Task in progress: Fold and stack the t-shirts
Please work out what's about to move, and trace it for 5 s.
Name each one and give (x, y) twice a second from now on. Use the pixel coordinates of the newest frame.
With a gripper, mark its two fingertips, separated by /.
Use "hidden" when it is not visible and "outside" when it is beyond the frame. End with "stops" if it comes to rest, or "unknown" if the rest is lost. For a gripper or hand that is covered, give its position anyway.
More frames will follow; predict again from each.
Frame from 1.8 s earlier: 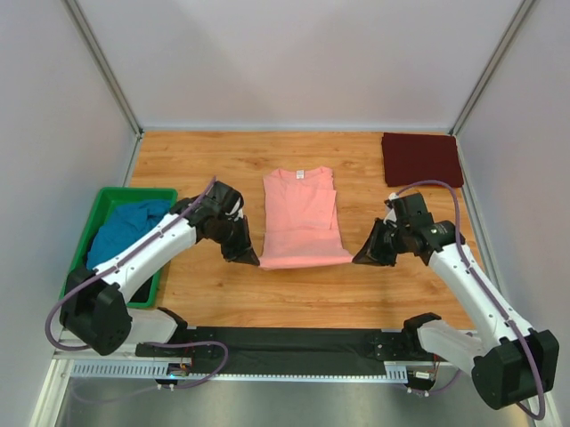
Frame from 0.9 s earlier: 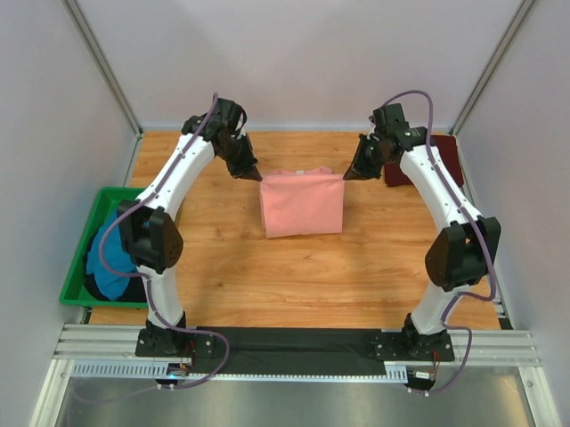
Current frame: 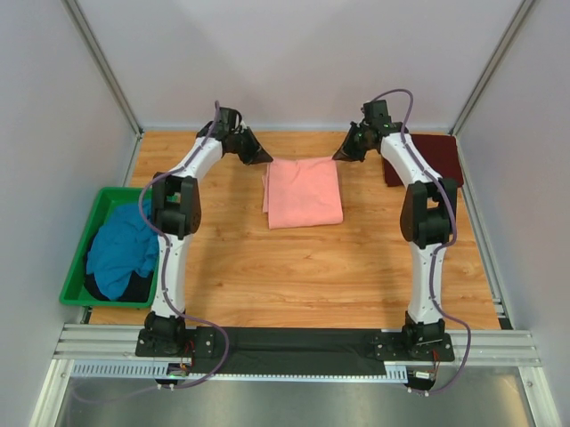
pink t-shirt: (303, 193) (303, 194) (303, 195) (302, 195) (302, 196) (302, 197) (300, 200) (295, 209) (291, 216) stops
robot's left gripper: (271, 159)/(271, 159) (253, 159)/(258, 156) (258, 199)/(264, 196) (262, 210)/(265, 208) (258, 204)/(262, 202) (259, 199)/(264, 197) (266, 198)/(266, 198) (260, 216)/(260, 216) (250, 186)/(256, 183) (260, 177)/(266, 175) (263, 179)/(269, 177)
robot's right gripper: (336, 157)/(336, 157) (335, 161)/(343, 165) (337, 192)/(345, 197) (334, 214)/(342, 218) (329, 225)/(333, 227) (327, 232)/(331, 234) (326, 230)/(330, 232) (322, 240)/(324, 241) (322, 224)/(332, 228) (330, 193)/(338, 196) (322, 182)/(329, 184)

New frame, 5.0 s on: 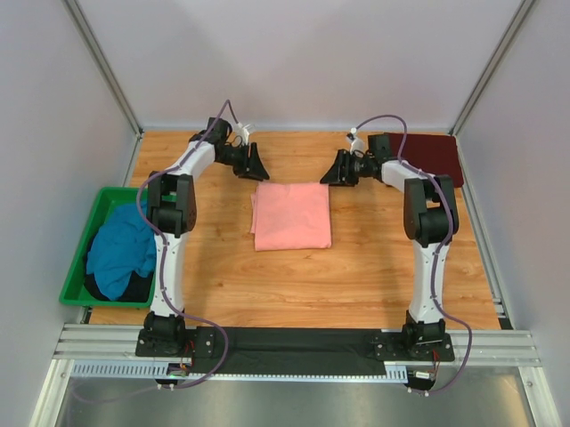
pink t-shirt: (291, 216) (291, 216) (291, 216) (291, 216) (291, 216) (291, 216) (290, 213) (284, 205) (273, 205) stops
robot's left gripper: (263, 179)/(269, 178) (261, 183)/(267, 182) (255, 182)/(261, 181) (257, 183)/(263, 181) (259, 185)/(265, 183) (266, 184)/(266, 184) (261, 179)/(261, 179) (246, 180)/(246, 180) (231, 188)/(231, 188) (231, 182)/(231, 182) (242, 178)/(242, 178)
robot's right gripper: (322, 181)/(328, 183) (319, 180)/(325, 182) (319, 181)/(325, 184) (319, 181)/(324, 184) (318, 181)/(324, 184) (319, 182)/(321, 182) (315, 175)/(315, 175) (304, 163)/(304, 163) (293, 165)/(296, 168) (312, 173)/(320, 179) (299, 215)/(304, 218)

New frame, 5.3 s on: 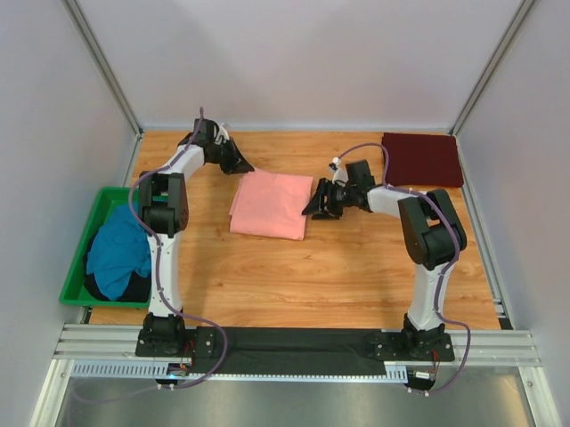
pink t-shirt: (272, 205) (272, 204) (274, 200) (277, 189) (279, 193) (281, 213) (289, 238) stops
robot's left gripper: (253, 170)/(253, 170) (256, 170)/(256, 170) (255, 166)/(255, 166) (252, 155)/(252, 155) (244, 173)/(244, 173) (235, 249)/(236, 248) (225, 265)/(231, 263) (241, 250)/(247, 247) (246, 246)/(253, 243) (250, 247)/(255, 244) (257, 235)/(257, 235)
robot's right gripper: (304, 212)/(313, 216) (311, 177)/(320, 180) (312, 176)/(312, 176) (315, 158)/(315, 158) (310, 175)/(310, 175) (316, 255)/(317, 255) (331, 268)/(343, 269) (330, 241)/(342, 241) (322, 237)/(331, 237) (319, 236)/(325, 236) (325, 233)/(325, 233)

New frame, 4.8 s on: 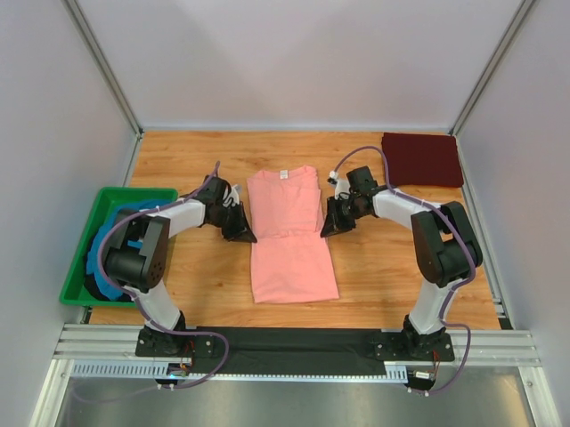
pink t-shirt: (290, 237) (293, 230) (294, 226) (291, 224) (288, 219) stops
robot's left gripper: (256, 241)/(256, 241) (258, 230)/(258, 230) (262, 216)/(262, 216) (257, 218)/(257, 218) (254, 209)/(254, 209) (239, 210)/(245, 208) (259, 243)/(265, 241) (249, 276)/(255, 273) (251, 271)/(258, 268) (240, 279)/(253, 274) (244, 286)/(257, 279)
robot's right gripper: (322, 234)/(323, 234) (329, 222)/(329, 222) (332, 215)/(332, 215) (328, 217)/(328, 217) (324, 207)/(324, 207) (324, 206)/(332, 207) (323, 243)/(327, 244) (330, 272)/(335, 273) (323, 264)/(329, 265) (329, 271)/(337, 273) (324, 275)/(332, 278)

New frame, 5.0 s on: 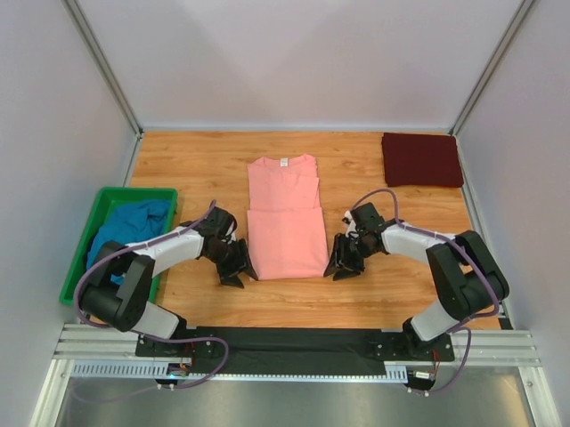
pink t-shirt: (286, 220) (286, 220) (288, 220) (288, 211) (288, 203) (287, 196) stops
robot's left gripper: (244, 286)/(257, 279) (252, 282)/(252, 282) (249, 276)/(249, 276) (245, 254)/(245, 254) (246, 206)/(246, 206) (246, 171)/(246, 171) (247, 162)/(248, 160) (242, 199)/(247, 195) (251, 218)/(256, 215) (254, 186)/(259, 183) (255, 178)/(259, 176)
robot's right gripper: (325, 275)/(333, 278) (327, 276)/(327, 276) (331, 268)/(331, 268) (335, 245)/(335, 245) (334, 194)/(334, 194) (324, 165)/(324, 165) (317, 157)/(319, 157) (319, 174)/(330, 178) (320, 205)/(331, 208) (321, 215)/(331, 218) (312, 174)/(325, 177)

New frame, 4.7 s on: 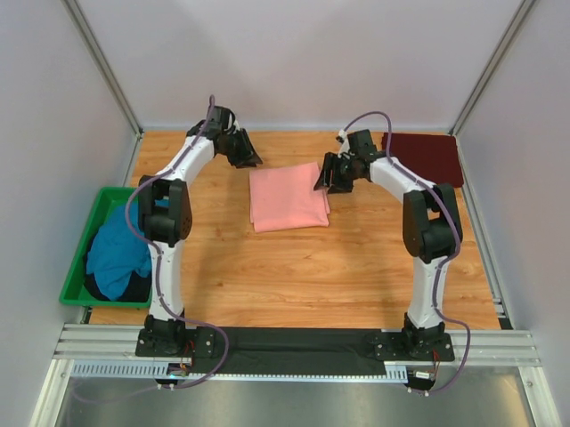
pink t-shirt: (289, 197) (286, 196) (284, 194) (284, 194) (284, 194) (284, 194) (308, 185) (350, 175) (379, 169) (399, 163) (418, 157)
robot's left gripper: (257, 165)/(261, 163) (257, 169)/(261, 166) (247, 172)/(252, 168) (260, 222)/(265, 218) (252, 213)/(258, 210) (242, 216)/(248, 213) (238, 223)/(244, 220) (241, 225)/(246, 222) (252, 230)/(257, 228) (261, 227)/(266, 225) (263, 213)/(269, 211)
robot's right gripper: (316, 189)/(328, 192) (315, 166)/(325, 169) (311, 160)/(323, 167) (314, 174)/(327, 180) (307, 192)/(320, 196) (309, 192)/(315, 194) (324, 177)/(324, 177) (380, 164)/(380, 164) (414, 148)/(415, 148) (457, 125)/(472, 126) (434, 138)/(448, 141)

